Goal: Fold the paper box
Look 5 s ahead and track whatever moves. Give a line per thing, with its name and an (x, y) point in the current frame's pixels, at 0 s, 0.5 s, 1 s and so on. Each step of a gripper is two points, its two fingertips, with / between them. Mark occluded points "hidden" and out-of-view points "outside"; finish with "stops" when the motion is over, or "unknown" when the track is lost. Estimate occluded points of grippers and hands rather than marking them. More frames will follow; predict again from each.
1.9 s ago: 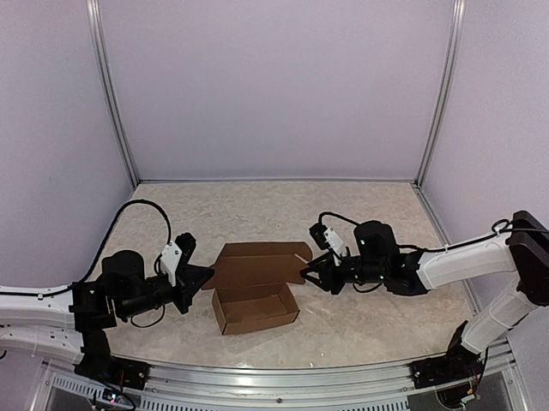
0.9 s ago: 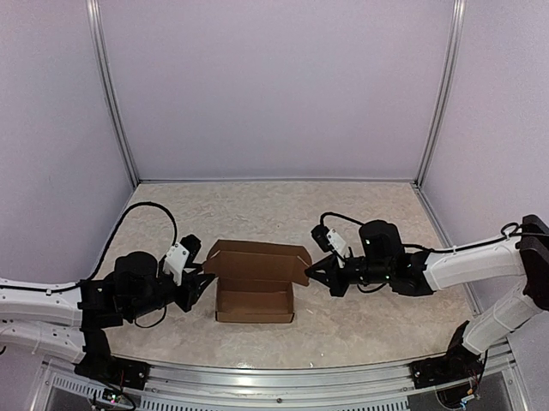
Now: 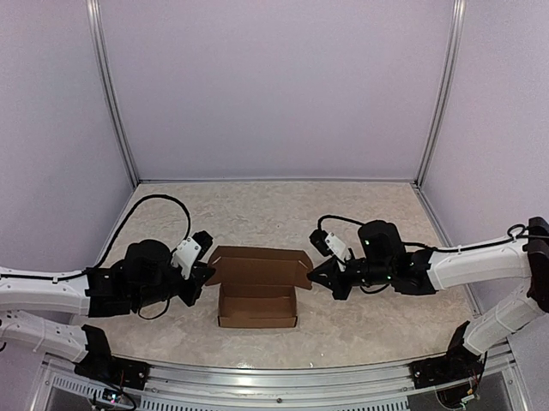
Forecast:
brown cardboard box: (259, 287) (257, 287) (258, 284) (259, 281) (260, 280) (261, 280) (263, 283) (265, 285) (269, 287) (276, 289) (286, 287)
robot's left gripper: (210, 267)/(214, 271) (209, 268)/(212, 270) (215, 267)/(215, 267) (224, 265)/(225, 265) (227, 264)/(227, 264) (226, 265)/(227, 265) (230, 268)/(231, 268) (233, 274)/(234, 274) (233, 277)/(233, 277) (237, 276)/(237, 277) (250, 270)/(250, 271)
robot's right gripper: (309, 277)/(309, 277) (305, 278)/(305, 278) (303, 276)/(303, 276) (297, 277)/(298, 277) (294, 275)/(295, 275) (294, 276)/(294, 275) (298, 281)/(298, 281) (300, 284)/(300, 284) (293, 285)/(306, 278) (300, 274)/(321, 264) (313, 257)/(336, 244)

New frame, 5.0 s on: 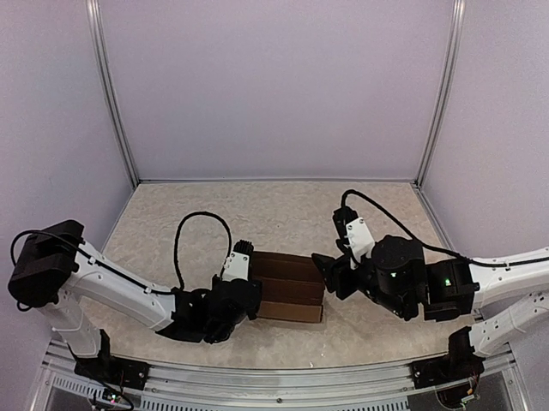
brown cardboard box: (287, 287) (293, 291) (297, 300) (298, 304) (296, 305) (295, 303) (291, 305) (291, 311) stops
robot's left gripper: (250, 270)/(251, 270) (258, 276)/(258, 276) (262, 285)/(262, 286) (262, 287)/(263, 287) (249, 291)/(271, 298) (240, 295)/(272, 306) (232, 291)/(267, 304) (220, 258)/(247, 264) (226, 262)/(245, 266) (239, 273)/(255, 275) (250, 290)/(263, 291)
robot's right gripper: (313, 257)/(336, 243) (305, 248)/(324, 237) (297, 252)/(303, 249) (293, 261)/(293, 261) (291, 273)/(291, 273) (290, 282)/(290, 282) (289, 290)/(290, 289) (290, 298)/(290, 298) (299, 283)/(308, 278) (328, 296)/(341, 293) (319, 307)/(330, 307)

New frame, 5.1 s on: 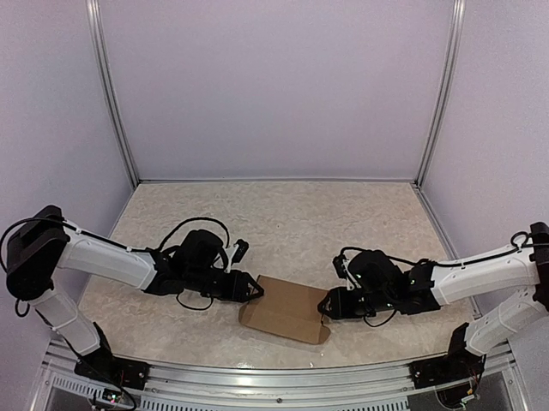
brown cardboard box: (287, 309) (280, 303) (275, 300) (274, 300) (278, 302) (282, 305) (284, 304) (285, 302) (282, 299) (268, 289) (252, 277)
robot's left gripper: (250, 292)/(262, 292) (250, 289)/(256, 289) (234, 291)/(242, 290) (227, 290)/(244, 287) (231, 293)/(253, 288) (240, 295)/(258, 285) (244, 298)/(259, 284) (250, 302)/(261, 287) (252, 301)/(259, 289) (235, 291)/(239, 279) (217, 275)/(216, 262)
robot's right gripper: (319, 307)/(330, 307) (315, 302)/(323, 302) (303, 287)/(312, 287) (306, 284)/(312, 284) (311, 285)/(311, 285) (316, 286)/(316, 286) (317, 286)/(317, 286) (318, 285)/(318, 285) (318, 284)/(320, 284) (311, 263)/(329, 258) (308, 269)/(324, 232)

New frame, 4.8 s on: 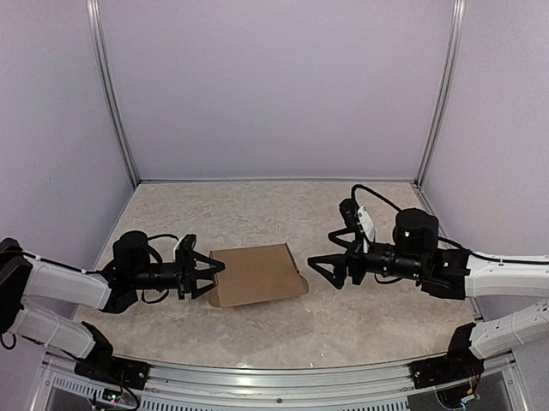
brown cardboard box: (256, 275) (245, 282) (236, 288) (232, 296) (232, 304) (233, 310) (239, 305) (245, 299) (259, 298) (264, 300) (268, 303)
robot's left gripper: (221, 279)/(222, 266) (209, 279)/(206, 266) (201, 285)/(195, 272) (198, 297)/(191, 286) (199, 303)/(192, 292) (199, 301)/(191, 291) (201, 303)/(191, 287) (184, 283)/(188, 271) (175, 270)/(186, 263) (187, 268)/(205, 271) (208, 281)/(219, 286)
robot's right gripper: (309, 261)/(329, 237) (300, 297)/(307, 247) (298, 302)/(300, 265) (290, 311)/(288, 282) (282, 315)/(278, 294) (276, 310)/(275, 296) (277, 309)/(276, 295) (287, 309)/(287, 288) (300, 315)/(301, 290) (301, 314)/(304, 293) (303, 321)/(306, 302)

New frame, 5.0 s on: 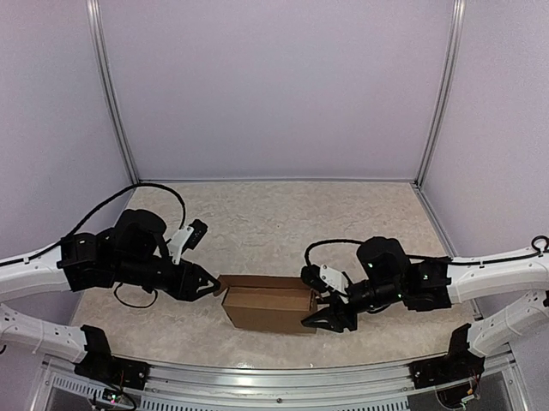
brown cardboard box: (269, 303) (269, 301) (269, 298) (269, 298) (272, 302) (274, 302) (275, 302) (282, 301) (291, 307) (296, 308) (298, 308)
robot's left gripper: (208, 281)/(219, 286) (215, 285)/(221, 288) (221, 285)/(221, 285) (224, 286)/(224, 286) (229, 290)/(229, 290) (234, 290)/(234, 290) (235, 289)/(235, 289) (241, 292)/(242, 292) (252, 295)/(252, 295) (256, 295)/(256, 295) (258, 296)/(259, 296)
robot's right gripper: (304, 321)/(306, 302) (304, 320)/(307, 301) (304, 320)/(307, 301) (302, 318)/(307, 299) (302, 321)/(308, 304) (302, 321)/(309, 305) (301, 321)/(308, 305) (302, 316)/(315, 297) (312, 299)/(333, 274) (325, 290)/(348, 268) (334, 295)/(353, 279)

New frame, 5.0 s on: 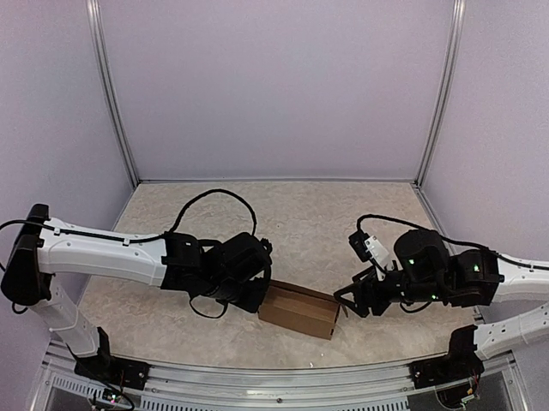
brown cardboard box: (298, 308) (298, 308) (296, 305) (294, 301) (280, 288) (277, 281) (279, 278) (279, 277) (278, 278) stops
robot's left gripper: (258, 296)/(259, 296) (258, 295)/(259, 296) (258, 296)/(259, 296) (254, 294)/(254, 294) (237, 289)/(238, 289) (235, 287)/(235, 287) (238, 284)/(238, 284) (239, 283)/(239, 283) (240, 283)/(240, 283) (239, 283)/(240, 283) (234, 283)/(240, 284)
robot's right gripper: (335, 296)/(353, 281) (343, 310)/(355, 301) (339, 307)/(343, 305) (336, 297)/(337, 297) (314, 274)/(314, 274) (309, 263)/(309, 263) (312, 260)/(312, 260) (311, 259)/(312, 259) (312, 262)/(313, 262) (312, 268)/(313, 268) (312, 271)/(312, 271)

